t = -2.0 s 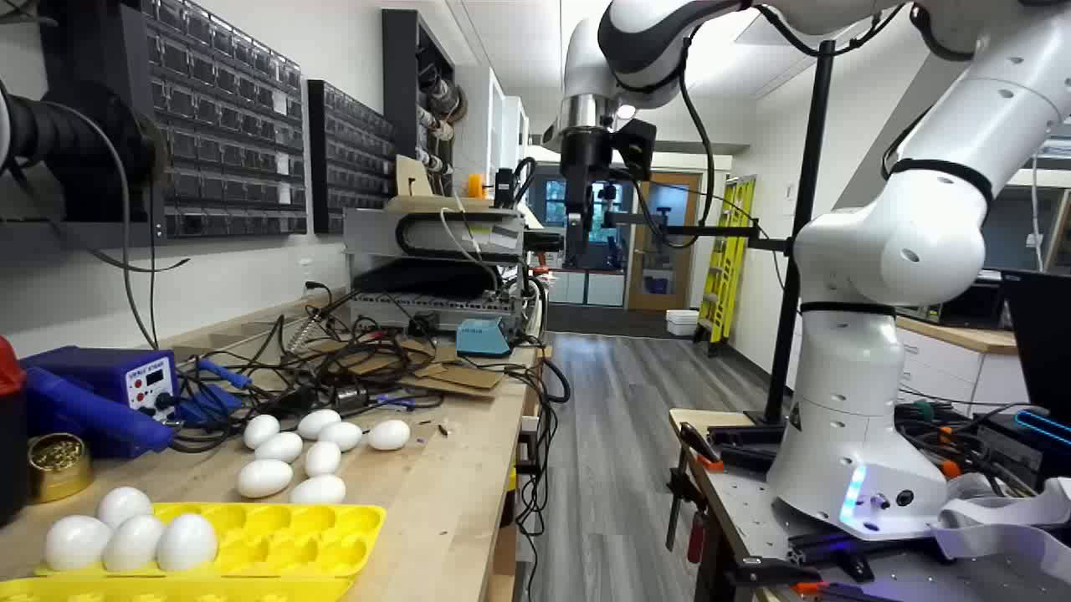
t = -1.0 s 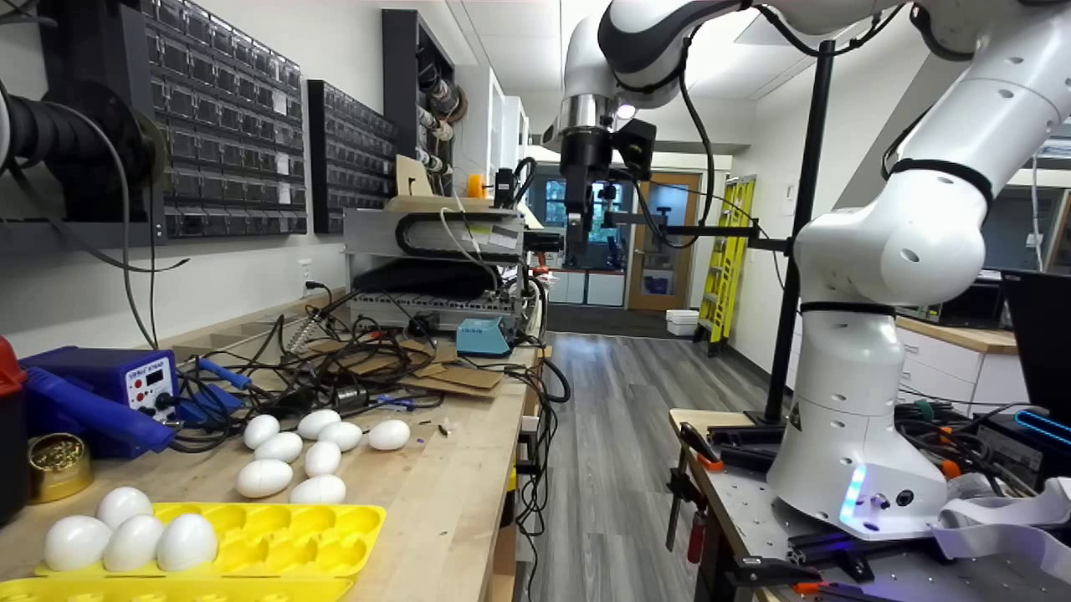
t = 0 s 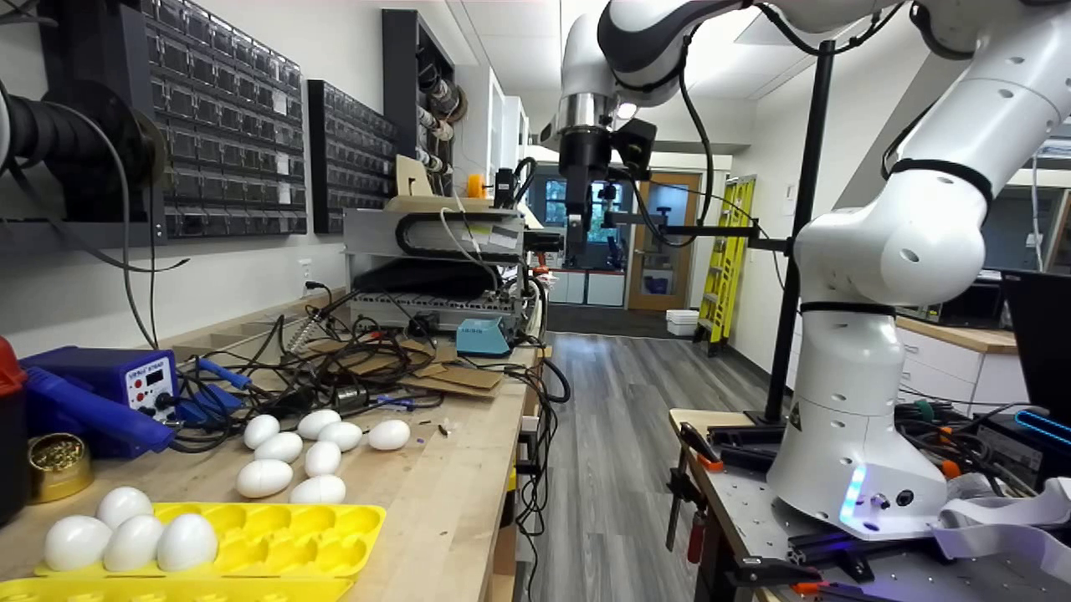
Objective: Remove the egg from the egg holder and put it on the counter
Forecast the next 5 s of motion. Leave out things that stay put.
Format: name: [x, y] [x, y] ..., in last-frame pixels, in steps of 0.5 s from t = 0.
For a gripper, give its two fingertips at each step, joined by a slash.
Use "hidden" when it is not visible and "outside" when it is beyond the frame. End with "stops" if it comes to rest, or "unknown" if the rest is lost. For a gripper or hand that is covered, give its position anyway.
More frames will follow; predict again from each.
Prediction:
gripper: [579, 253]/[574, 245] [518, 202]/[512, 191] [458, 181]/[444, 165] [439, 184]/[419, 167] [438, 186]/[418, 169] [428, 219]/[409, 215] [386, 275]/[358, 292] [332, 320]/[288, 346] [314, 327]/[264, 355] [314, 337]/[264, 367] [284, 388]/[229, 429]

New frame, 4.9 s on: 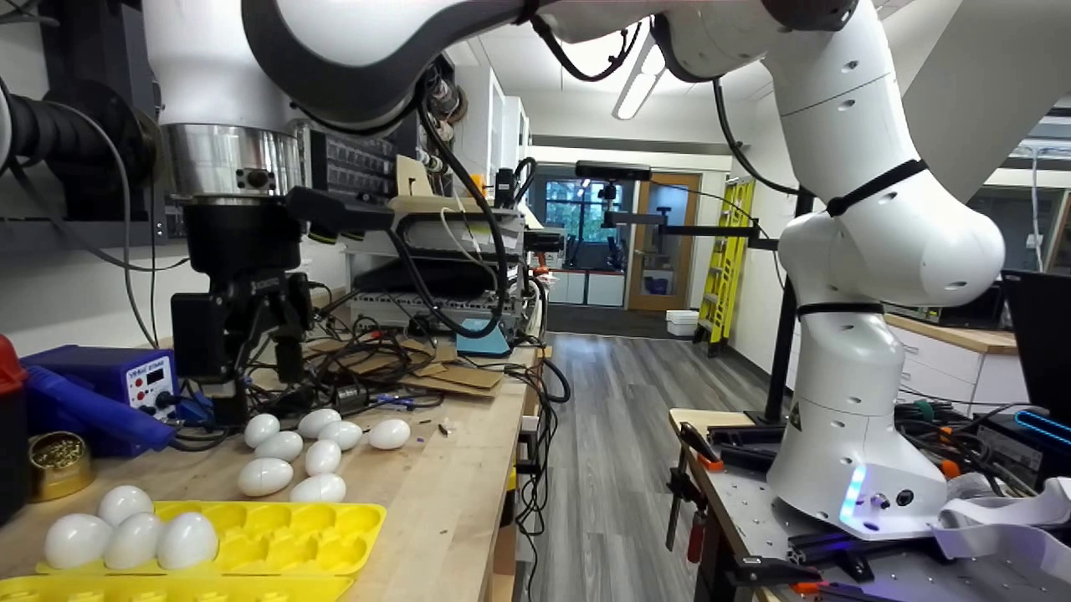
white egg: [187, 545] [187, 545] [187, 545] [187, 545] [187, 544] [185, 538] [182, 532] [175, 473] [197, 421] [253, 403] [313, 396]
gripper: [290, 381]/[235, 420] [250, 423]/[190, 472] [216, 457]/[148, 513] [203, 482]/[133, 543] [210, 492]/[143, 553] [204, 521]/[162, 563] [196, 513]/[163, 545] [189, 456]/[155, 482] [210, 408]/[179, 429] [257, 382]/[231, 402] [320, 380]/[298, 400]

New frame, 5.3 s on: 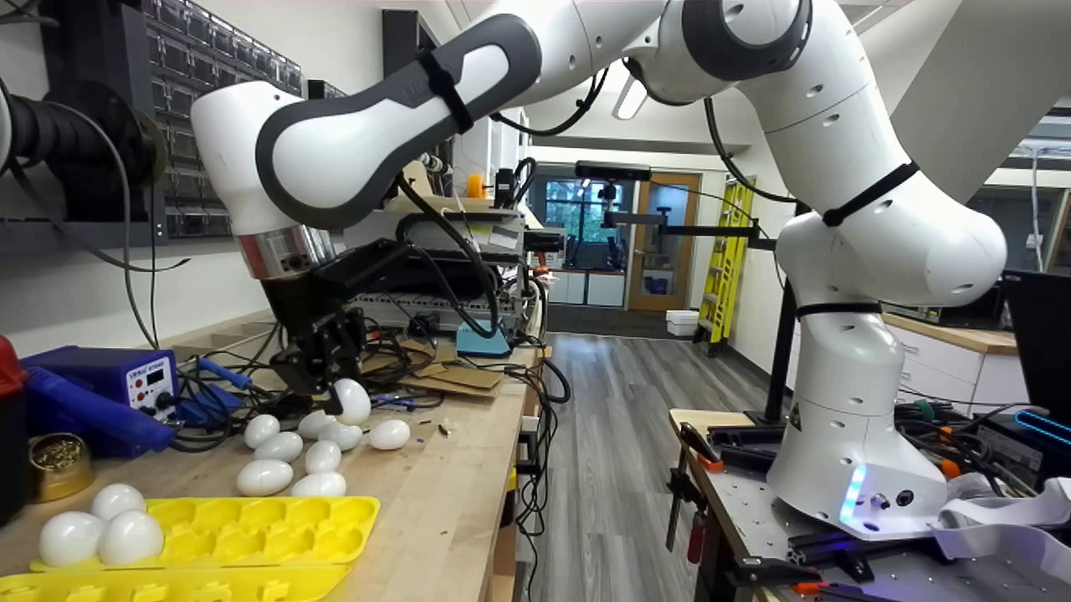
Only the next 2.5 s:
white egg: [348, 401] [388, 423] [403, 433] [398, 451] [378, 462] [370, 462]
gripper: [356, 389]/[337, 410] [400, 411]/[384, 433] [411, 419]/[395, 441] [414, 439]/[397, 461] [411, 422]/[377, 460] unknown

